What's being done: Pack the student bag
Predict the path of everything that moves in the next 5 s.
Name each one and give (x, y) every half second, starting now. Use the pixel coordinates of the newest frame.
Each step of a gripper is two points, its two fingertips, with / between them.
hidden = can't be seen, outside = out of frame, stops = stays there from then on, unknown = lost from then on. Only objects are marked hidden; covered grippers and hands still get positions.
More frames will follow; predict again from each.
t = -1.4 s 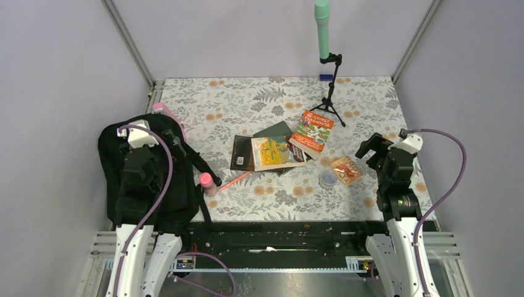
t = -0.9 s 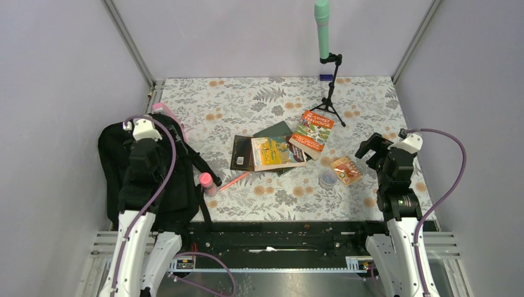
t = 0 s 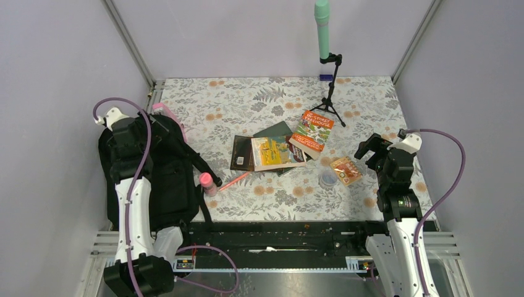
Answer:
black backpack: (150, 174) (149, 174) (147, 173) (150, 167) (159, 149) (168, 132) (210, 121) (244, 119) (258, 126) (265, 138) (268, 140)
clear tube with pink cap: (208, 184) (208, 184) (208, 184) (208, 184) hidden hidden (222, 183) (224, 182) (224, 185) (218, 192) (215, 191)
orange pen: (235, 180) (235, 180) (235, 180) (235, 180) (235, 180) (235, 180) (239, 184) (261, 202) (278, 216) stops
robot's left gripper: (140, 144)/(160, 126) (146, 139)/(163, 121) (152, 131)/(153, 130) (124, 141)/(125, 141) (108, 123)/(109, 123) (151, 85)/(152, 85) (226, 72)/(227, 72) (249, 77)/(250, 78) (278, 91)/(278, 91) (278, 95)/(296, 106) (261, 102)/(285, 115)
robot's right gripper: (361, 143)/(384, 153) (361, 143)/(383, 153) (361, 143)/(383, 153) (360, 144)/(383, 154) (358, 143)/(381, 152) (357, 144)/(380, 152) (355, 145)/(378, 153) (352, 146)/(375, 154) (350, 146)/(372, 153) (344, 147)/(365, 154) (336, 147)/(355, 152)

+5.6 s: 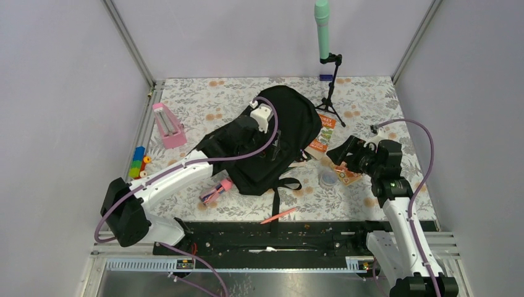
robot's left gripper: (259, 138)/(279, 148) (275, 144)/(291, 150) (275, 150)/(285, 152) (273, 151)/(274, 152) (269, 155)/(270, 155) (269, 157)/(269, 157) (269, 157)/(269, 157) (269, 157)/(269, 157) (265, 156)/(266, 156) (257, 150)/(257, 150) (252, 144)/(252, 144)
robot's right gripper: (328, 152)/(342, 157) (327, 153)/(340, 159) (326, 153)/(339, 159) (326, 154)/(339, 160) (326, 154)/(339, 160) (316, 156)/(328, 161) (298, 159)/(308, 162) (301, 162)/(304, 163) stops

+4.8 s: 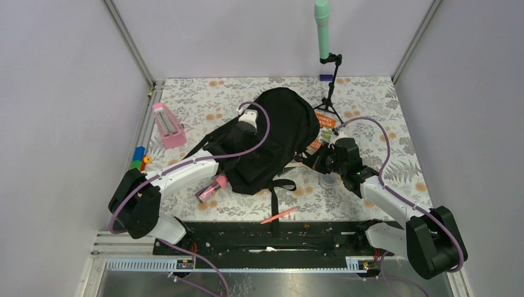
black backpack: (264, 140) (264, 140) (264, 139) (264, 139) (264, 139) (266, 140) (271, 141) (274, 143) stops
robot's left gripper: (254, 146)/(254, 146) (250, 142)/(251, 142) (257, 147)/(257, 147) (259, 148)/(260, 148) (260, 148)/(260, 148) (260, 147)/(260, 148) (257, 145)/(257, 145) (253, 138)/(253, 138) (266, 146)/(277, 149) (273, 155)/(284, 155) (279, 150)/(280, 150)
robot's right gripper: (304, 161)/(304, 161) (304, 161)/(304, 161) (302, 160)/(314, 161) (292, 160)/(304, 154) (269, 162)/(281, 153) (273, 151)/(282, 145) (278, 147)/(278, 147) (286, 150)/(286, 150) stops

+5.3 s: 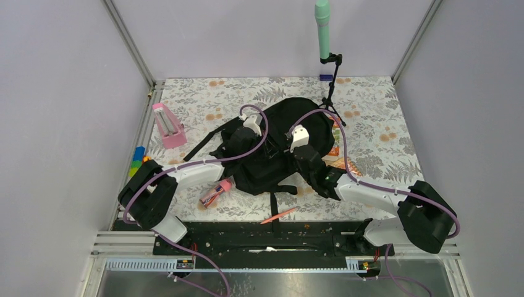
robot's left gripper: (277, 149)/(277, 149) (271, 142)/(271, 142) (263, 136)/(263, 136) (253, 129)/(254, 129) (252, 127)/(252, 127) (250, 125)/(252, 124) (232, 122)/(248, 117) (224, 135)/(241, 130) (244, 145)/(262, 143) (255, 147)/(272, 144) (260, 150)/(276, 148)
robot's right gripper: (288, 153)/(288, 153) (288, 154)/(288, 154) (288, 155)/(288, 155) (289, 156)/(289, 156) (288, 157)/(288, 157) (284, 160)/(290, 158) (275, 156)/(292, 148) (269, 152)/(282, 146) (276, 150)/(282, 148) (282, 148)/(282, 148) (286, 152)/(286, 152)

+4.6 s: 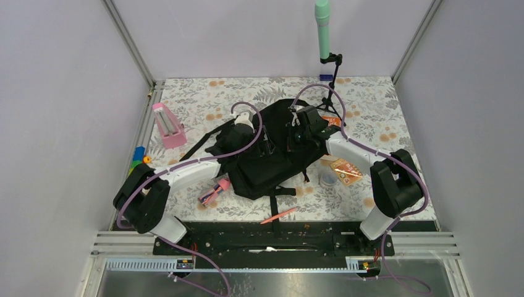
robot's left gripper: (256, 148)/(273, 145) (260, 150)/(276, 148) (244, 118)/(262, 119) (256, 124)/(267, 127) (261, 126)/(262, 126) (273, 140)/(273, 140) (282, 155)/(283, 155) (295, 170)/(295, 170) (281, 160)/(297, 169) (249, 137)/(270, 138) (255, 151)/(274, 149)

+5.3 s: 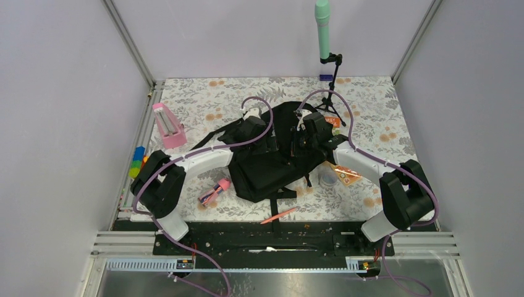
small clear round container: (328, 178) (328, 178) (328, 178) (328, 178) (328, 178) (328, 178) (328, 178) hidden hidden hidden (278, 143)
robot's left gripper: (259, 147)/(277, 144) (262, 146)/(276, 145) (266, 146)/(266, 146) (263, 139)/(264, 139) (263, 144)/(264, 144) (263, 145)/(263, 145) (261, 147)/(262, 148) stops
robot's right gripper: (285, 151)/(285, 151) (285, 151)/(285, 151) (287, 150)/(287, 150) (293, 149)/(293, 149) (287, 147)/(300, 146) (313, 167)/(336, 167) (319, 179)/(342, 181) (318, 179)/(337, 180) (320, 175)/(335, 176) (316, 153)/(331, 155) (277, 138)/(289, 138)

